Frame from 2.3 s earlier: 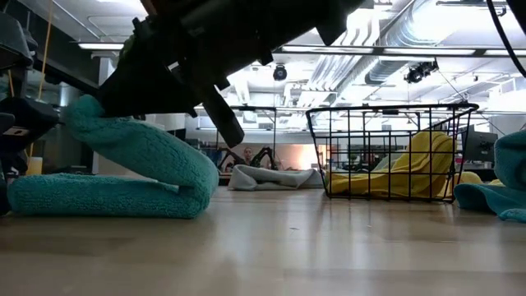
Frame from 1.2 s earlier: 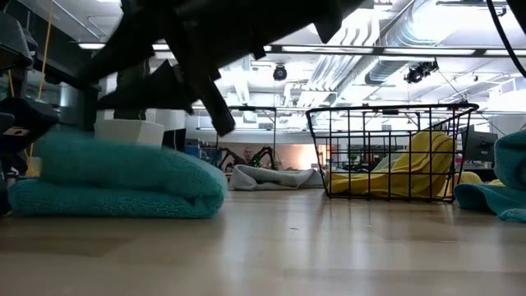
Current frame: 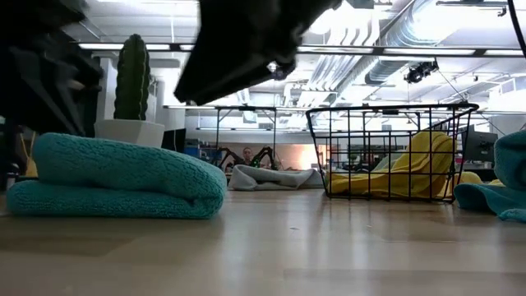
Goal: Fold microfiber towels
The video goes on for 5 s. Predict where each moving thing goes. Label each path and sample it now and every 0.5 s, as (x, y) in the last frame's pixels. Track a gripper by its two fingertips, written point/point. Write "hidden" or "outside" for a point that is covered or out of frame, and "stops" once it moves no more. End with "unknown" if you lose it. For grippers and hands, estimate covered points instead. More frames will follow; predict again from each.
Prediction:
teal plush towel: (118, 178) (118, 178) (119, 177) (119, 173) (118, 175) (118, 176) (118, 177) (118, 177) (118, 177) (121, 177) (118, 166)
robot's left gripper: (80, 128)/(76, 128) (82, 137)/(47, 140) (124, 147)/(97, 159) (119, 131)/(103, 140) (94, 128)/(86, 131) (68, 136)/(37, 147) (78, 131)/(31, 147) (90, 122)/(27, 143) (110, 138)/(63, 165) (112, 153)/(91, 167) (99, 122)/(98, 123)
robot's right gripper: (176, 99)/(192, 103) (254, 115)/(266, 113) (252, 109)/(265, 109) (247, 106)/(261, 107) stops

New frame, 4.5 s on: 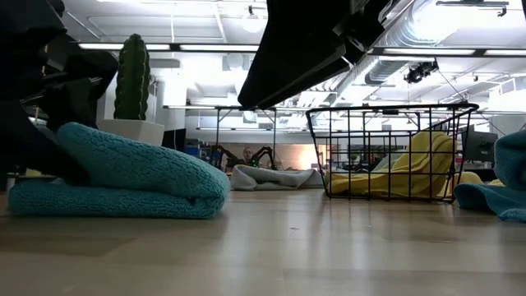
teal plush towel: (121, 177) (118, 166) (114, 164) (115, 169) (109, 176) (105, 180) (103, 184) (105, 188) (115, 188) (126, 189) (135, 189)
robot's left gripper: (112, 153)/(91, 167) (99, 122)/(98, 123) (101, 111)/(99, 113) (106, 111)/(97, 120) (82, 140)/(51, 160) (53, 130)/(14, 146) (83, 98)/(48, 110) (47, 175)/(34, 179) (71, 181)/(71, 181) (83, 198)/(83, 198) (86, 193)/(86, 193)
robot's right gripper: (244, 104)/(258, 105) (244, 104)/(258, 105) (244, 103)/(258, 105) (244, 103)/(258, 105) (244, 103)/(258, 105) (244, 104)/(259, 105) (245, 104)/(259, 106) (244, 104)/(259, 106) (292, 138)/(309, 137) (335, 172)/(364, 178) (217, 137)/(244, 172)

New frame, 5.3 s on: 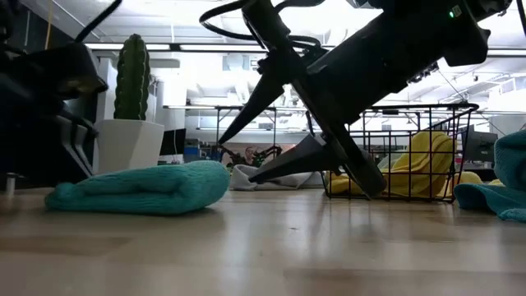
teal plush towel: (141, 189) (176, 187) (189, 188) (193, 186) (209, 173) (225, 161) (249, 147) (285, 131) (321, 120) (338, 126) (349, 142)
robot's left gripper: (101, 190)/(101, 190) (139, 182)/(139, 182) (152, 193)/(152, 193) (153, 191)/(153, 191) (153, 191)/(153, 191) (149, 122)/(149, 121) outside outside stops
robot's right gripper: (221, 143)/(248, 177) (234, 154)/(260, 185) (236, 165)/(261, 192) (235, 176)/(261, 203) (220, 187)/(242, 208) (257, 195)/(257, 195) (255, 95)/(255, 95) (297, 105)/(297, 105) (339, 105)/(339, 105) (357, 119)/(357, 119) (364, 140)/(364, 140)

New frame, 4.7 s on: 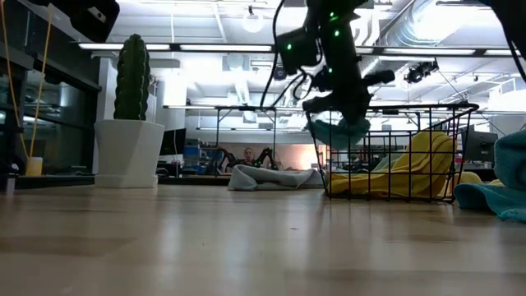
teal plush towel: (339, 133) (356, 148) (369, 160) stops
robot's right gripper: (358, 131)/(358, 131) (372, 141)/(372, 141) (389, 156)/(393, 153) (387, 146)/(396, 137) (355, 97)/(367, 92) (307, 100)/(318, 103) outside/(267, 8) (421, 48)/(428, 64) outside outside outside

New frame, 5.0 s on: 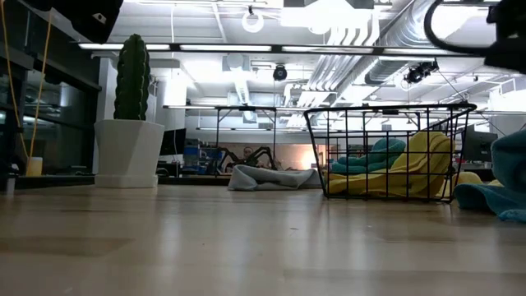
blue microfiber towel: (509, 183) (439, 174) (338, 176) (278, 183) (259, 189) (248, 193) (248, 193) (251, 193) (251, 193) (252, 193) (247, 195)
robot's left gripper: outside outside outside outside outside (112, 125)/(103, 126) (96, 183)/(88, 186) (83, 196)/(83, 196) (85, 193)/(85, 193) (86, 192)/(86, 192) (62, 188)/(62, 188)
robot's right gripper: outside (398, 92)/(398, 92) (197, 73)/(199, 74) (144, 14)/(169, 37) (161, 70)/(189, 91) (165, 75)/(193, 94) (170, 83)/(198, 100) (206, 111)/(230, 123) (410, 211)/(390, 192) (391, 235)/(384, 218) (421, 218)/(420, 218)

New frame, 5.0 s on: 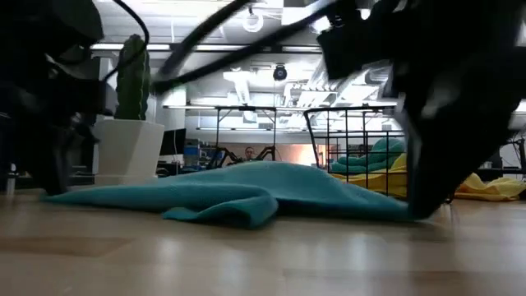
blue microfiber towel: (247, 195) (201, 136) (169, 116) (192, 99) (204, 101) (131, 139) (92, 179) (95, 187) (95, 189) (132, 202) (160, 212)
robot's left gripper: (62, 188)/(62, 188) (56, 94)/(55, 94) (59, 11)/(59, 11) (113, 1)/(113, 1) (88, 3)/(88, 3) outside outside outside outside outside outside
robot's right gripper: (421, 218)/(420, 218) outside outside outside outside (405, 21)/(405, 21) (291, 30)/(291, 30) (272, 62)/(272, 62) (209, 191)/(209, 191) (285, 230)/(285, 230) (364, 153)/(364, 153)

